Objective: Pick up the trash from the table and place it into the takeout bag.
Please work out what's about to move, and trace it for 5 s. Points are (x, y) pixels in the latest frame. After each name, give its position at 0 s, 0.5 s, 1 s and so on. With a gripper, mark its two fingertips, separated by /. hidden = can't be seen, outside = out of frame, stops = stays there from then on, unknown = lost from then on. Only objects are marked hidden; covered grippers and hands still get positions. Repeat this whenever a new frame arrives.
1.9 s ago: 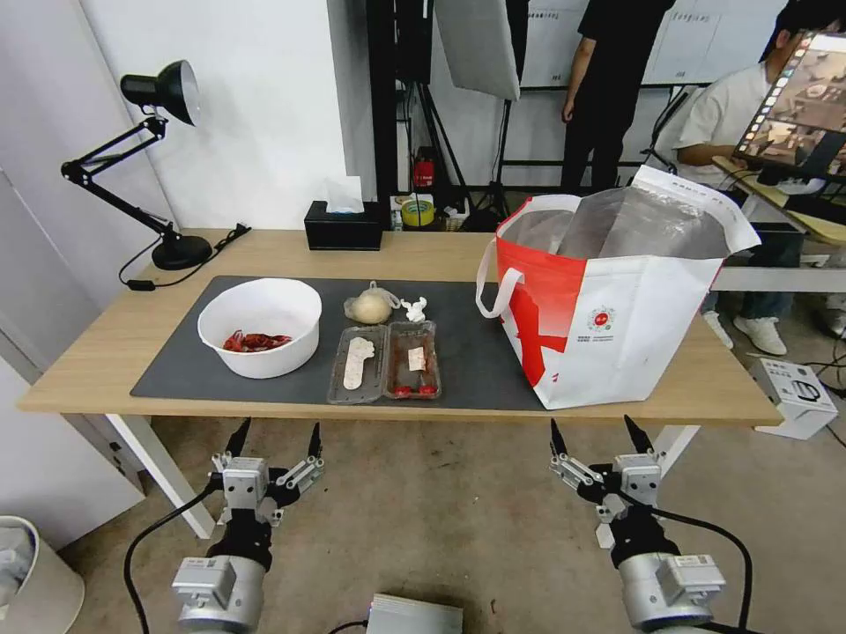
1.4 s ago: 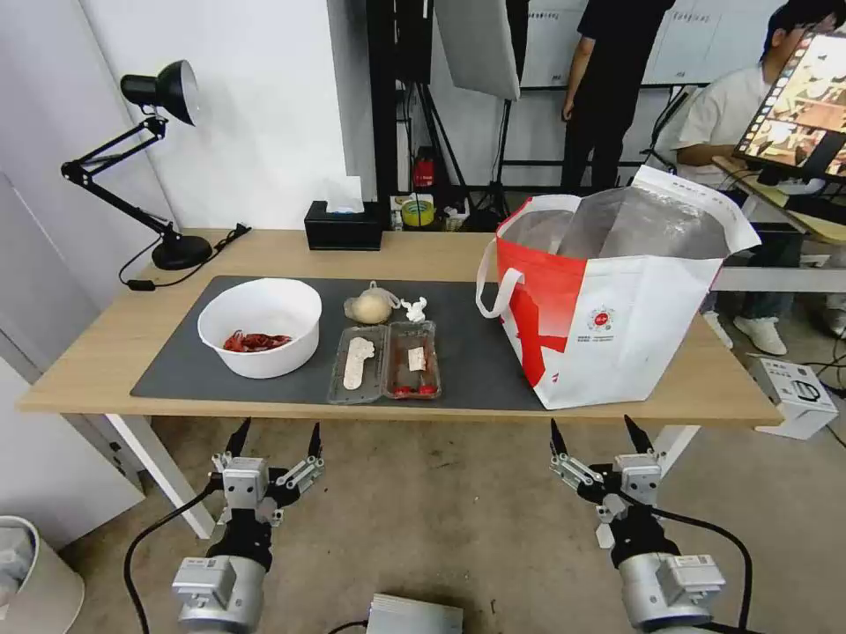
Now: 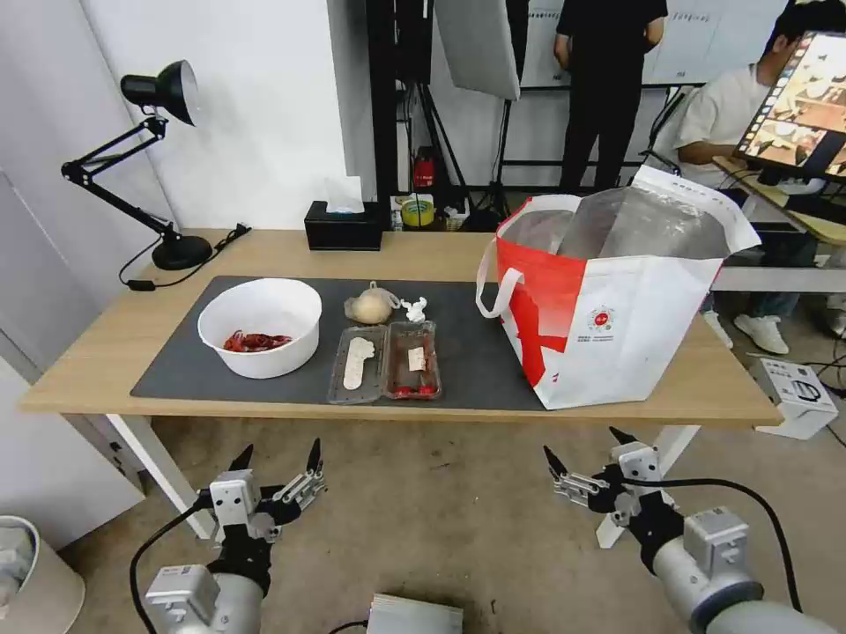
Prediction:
robot's left gripper: (249, 450)/(319, 441) (285, 452)/(336, 425) (328, 426)/(359, 386) (353, 433)/(381, 390) (367, 422)/(396, 380) (375, 409)/(404, 368) (374, 407)/(402, 367) (369, 411)/(397, 370) (367, 409)/(393, 368) (366, 407)/(391, 365) (362, 398)/(385, 355)
robot's right gripper: (613, 432)/(547, 451) (600, 440)/(537, 459) (598, 448)/(535, 466) (600, 453)/(537, 469) (606, 457)/(542, 471) (612, 460)/(548, 473) (614, 462)/(550, 474) (616, 463)/(552, 474) (617, 464)/(552, 476) stops

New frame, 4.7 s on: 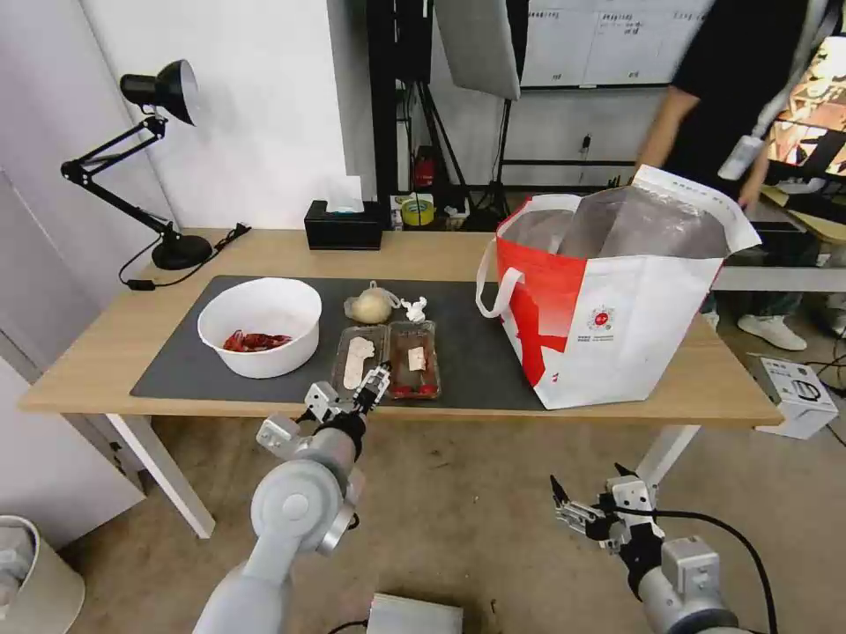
clear plastic clamshell food container: (387, 362) (390, 358) (392, 354) (399, 352) (408, 354) stops
robot's left gripper: (365, 404)/(390, 362) (358, 389)/(381, 347) (358, 379)/(380, 337) (359, 367)/(380, 325) (391, 364)/(415, 323) (399, 356)/(432, 323) (387, 337)/(416, 342) (409, 359)/(410, 359) (431, 357)/(431, 357) (415, 356)/(415, 356) (411, 361)/(412, 361)
robot's right gripper: (618, 469)/(553, 480) (617, 471)/(552, 482) (617, 473)/(551, 484) (617, 473)/(552, 484) (627, 473)/(560, 484) (633, 474)/(564, 485) (624, 457)/(557, 469) (579, 442)/(527, 439) (561, 416)/(521, 404) (544, 378)/(516, 359) (511, 365)/(484, 343)

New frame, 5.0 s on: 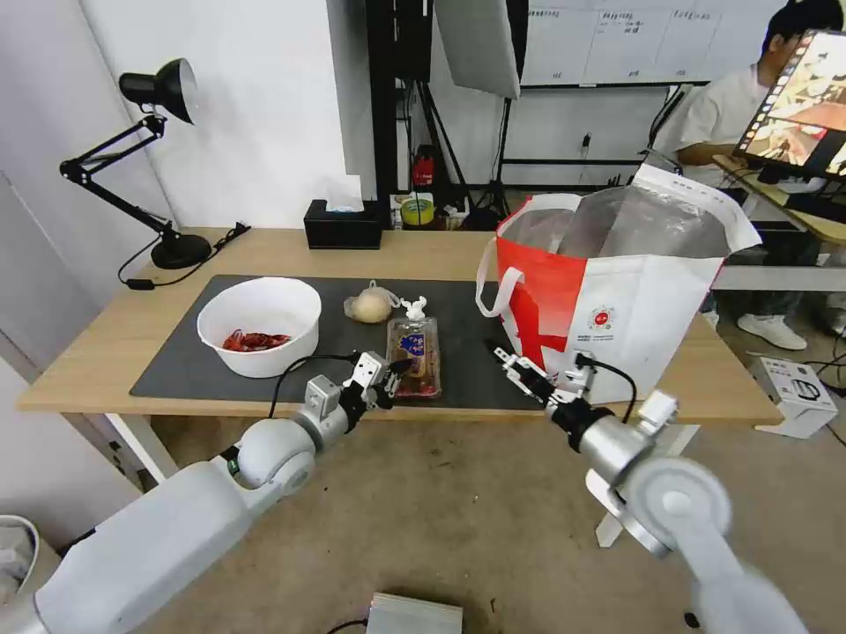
robot's left gripper: (411, 361)/(412, 361) (412, 361)/(412, 361) (410, 360)/(410, 361) (412, 361)/(413, 361) (414, 359)/(414, 359) (412, 357)/(412, 357) (413, 359)/(414, 359) (414, 359)/(414, 360) (414, 359)/(414, 359) (407, 357)/(407, 358) (392, 363)/(392, 363)
robot's right gripper: (511, 365)/(484, 343) (479, 353)/(446, 333) (461, 351)/(425, 333) (448, 351)/(410, 334) (437, 354)/(398, 337) (432, 354)/(393, 337) (428, 357)/(390, 340) (421, 356)/(382, 339) (411, 356)/(388, 347) (408, 355)/(406, 354) (409, 358)/(408, 358)

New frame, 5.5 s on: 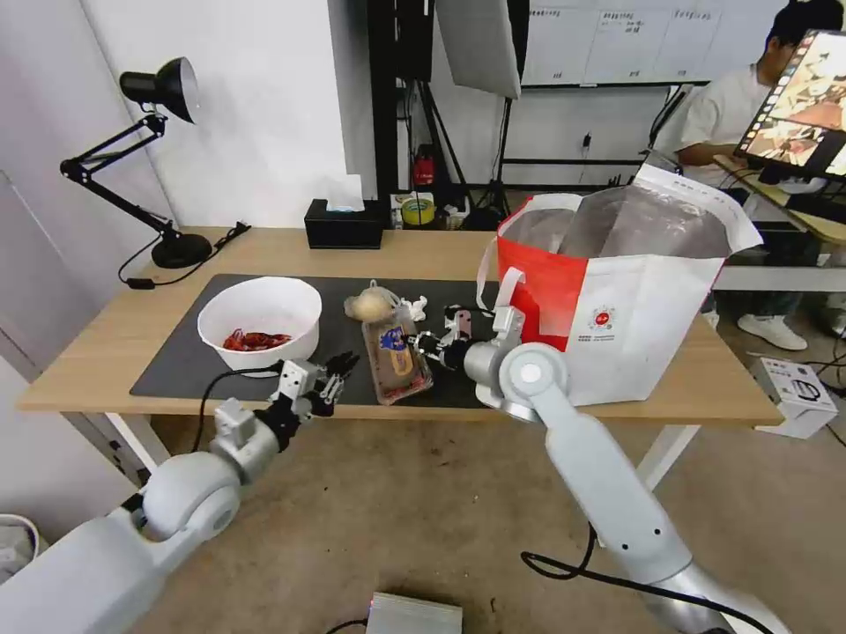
clear plastic clamshell food container: (395, 354) (415, 276) (508, 187) (609, 171) (629, 203) (612, 225) (596, 238) hidden hidden hidden hidden
robot's left gripper: (352, 353)/(360, 358) (297, 361)/(336, 379) (278, 367)/(333, 390) (293, 368)/(347, 391) (292, 368)/(347, 392) (292, 368)/(346, 392) (292, 366)/(346, 391) (290, 362)/(344, 388) (286, 363)/(341, 388) (279, 367)/(334, 391) (267, 383)/(321, 405)
robot's right gripper: (405, 340)/(404, 340) (421, 273)/(421, 273) (524, 151)/(524, 150) (664, 141)/(664, 141) (645, 199)/(645, 199) (631, 220)/(631, 220) (628, 223)/(618, 215) (628, 199)/(600, 175) (544, 214)/(502, 214) (511, 352)/(464, 378) (546, 403)/(493, 426)

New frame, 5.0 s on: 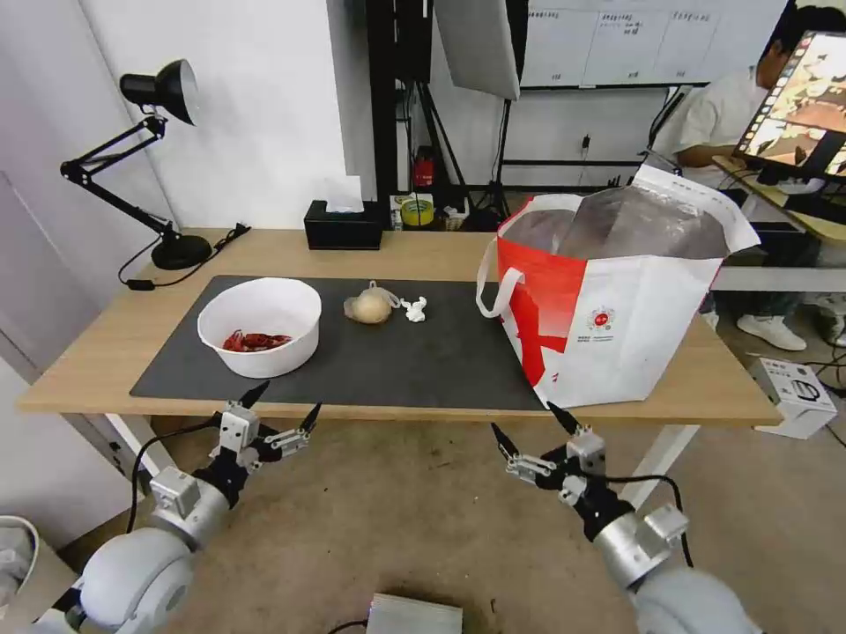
robot's left gripper: (267, 383)/(321, 405) (255, 393)/(309, 412) (260, 392)/(313, 411) (261, 392)/(315, 411) (250, 395)/(305, 412) (244, 399)/(300, 415) (241, 403)/(298, 419) (242, 401)/(299, 418) stops
robot's right gripper: (546, 403)/(493, 426) (550, 415)/(496, 434) (548, 405)/(494, 424) (514, 374)/(464, 395) (459, 335)/(410, 354) (453, 301)/(405, 315) (442, 304)/(397, 314) (443, 299)/(399, 307) (438, 296)/(395, 304) (437, 301)/(397, 307) (426, 306)/(410, 308)

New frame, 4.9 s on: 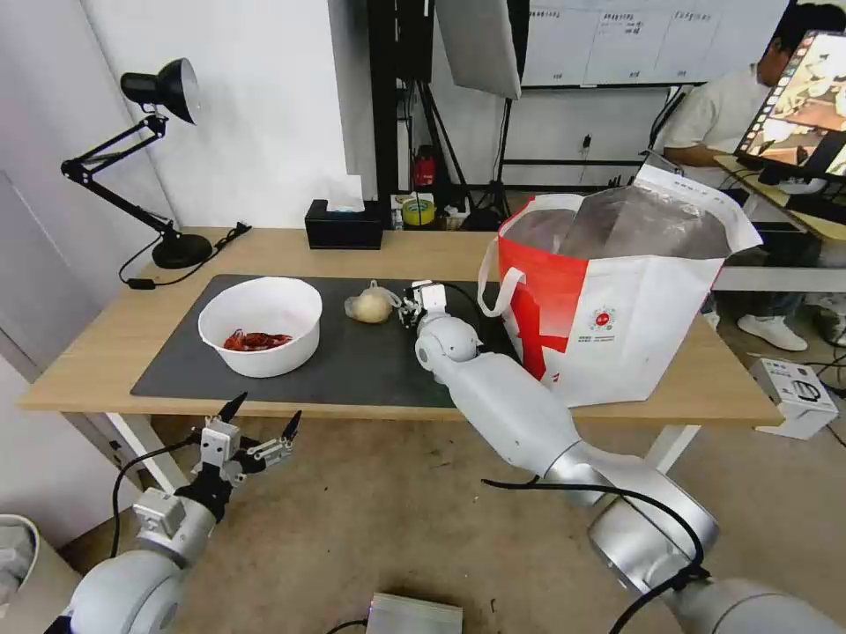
crumpled white tissue: (412, 306) (418, 304) (474, 271) (530, 239) (586, 206) hidden hidden hidden hidden hidden hidden
robot's left gripper: (244, 395)/(301, 413) (243, 394)/(300, 412) (237, 398)/(295, 415) (216, 401)/(278, 415) (224, 400)/(285, 415) (228, 399)/(289, 415) (229, 399)/(290, 415) (226, 398)/(286, 414) (236, 394)/(295, 411) (237, 397)/(297, 414) (236, 401)/(296, 418)
robot's right gripper: (428, 305)/(408, 308) (419, 302)/(419, 302) (397, 288)/(397, 288) (456, 180)/(456, 180) (579, 193)/(579, 193) (599, 202)/(585, 202) (561, 187)/(514, 193) (479, 270)/(430, 295) (504, 374)/(456, 400) (510, 408)/(461, 434) (512, 414)/(464, 440)

